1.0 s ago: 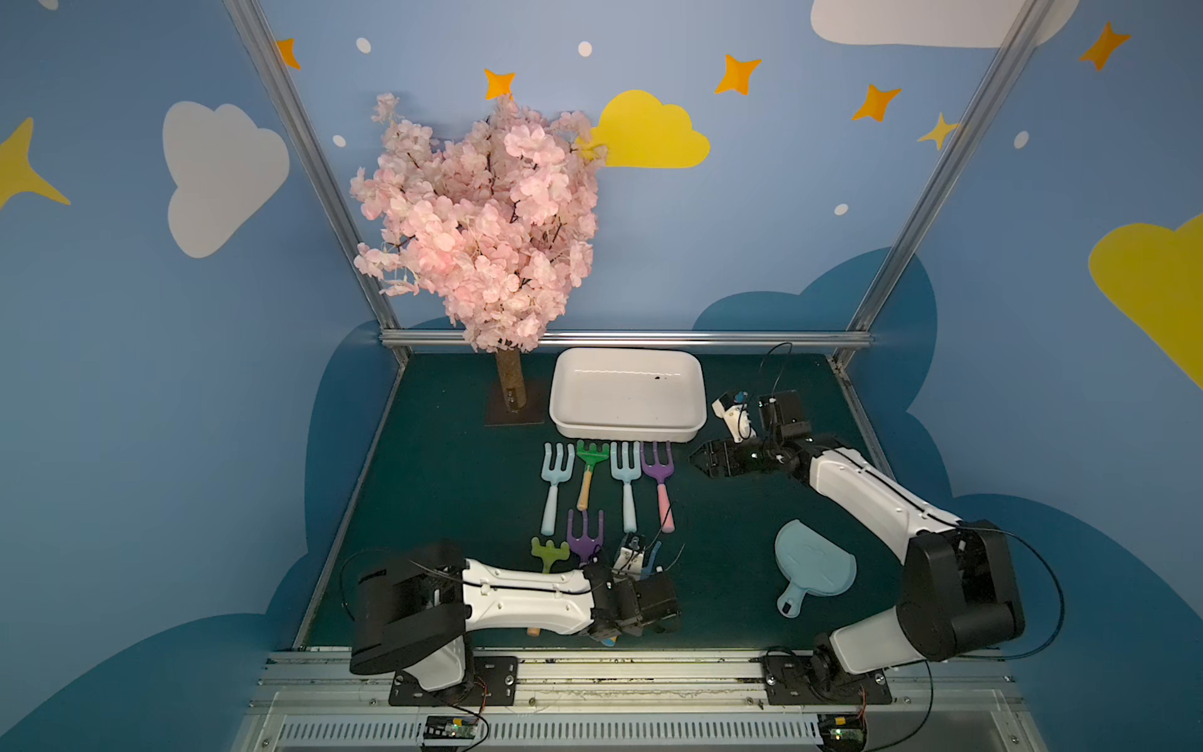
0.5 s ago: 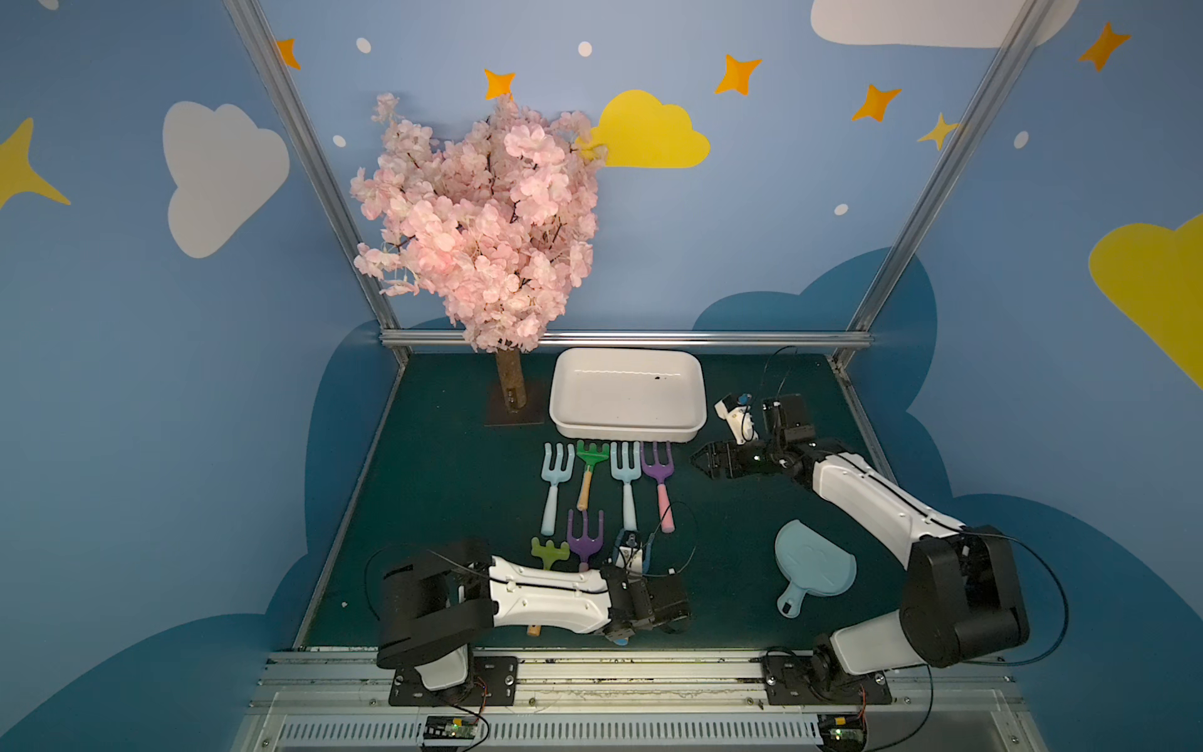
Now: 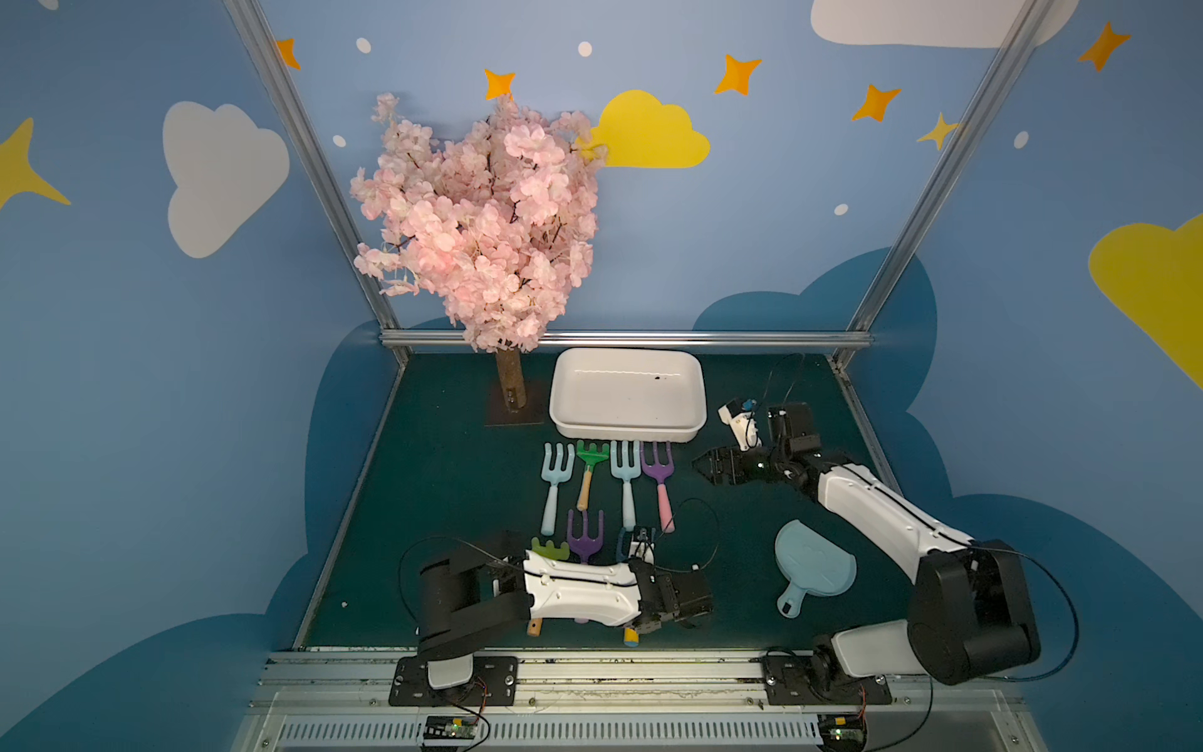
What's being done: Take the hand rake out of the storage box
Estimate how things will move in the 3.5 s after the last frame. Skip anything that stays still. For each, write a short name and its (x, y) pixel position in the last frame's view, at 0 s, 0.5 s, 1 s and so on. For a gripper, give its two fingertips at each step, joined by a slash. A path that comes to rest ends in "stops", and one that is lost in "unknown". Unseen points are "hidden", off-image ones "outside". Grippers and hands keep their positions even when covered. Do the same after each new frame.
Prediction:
left gripper: (622, 626)/(647, 630) (624, 619)/(647, 622) (624, 611)/(645, 614) (592, 584)/(608, 582) (532, 504)/(536, 484) (501, 501)/(501, 481) (508, 485)/(508, 464) (513, 487)/(513, 464)
right gripper: (694, 466)/(705, 453) (695, 464)/(707, 453) (697, 464)/(708, 452) (708, 467)/(717, 453) (735, 481)/(735, 462) (746, 492)/(748, 473) (761, 487)/(767, 470) (763, 481)/(767, 464)

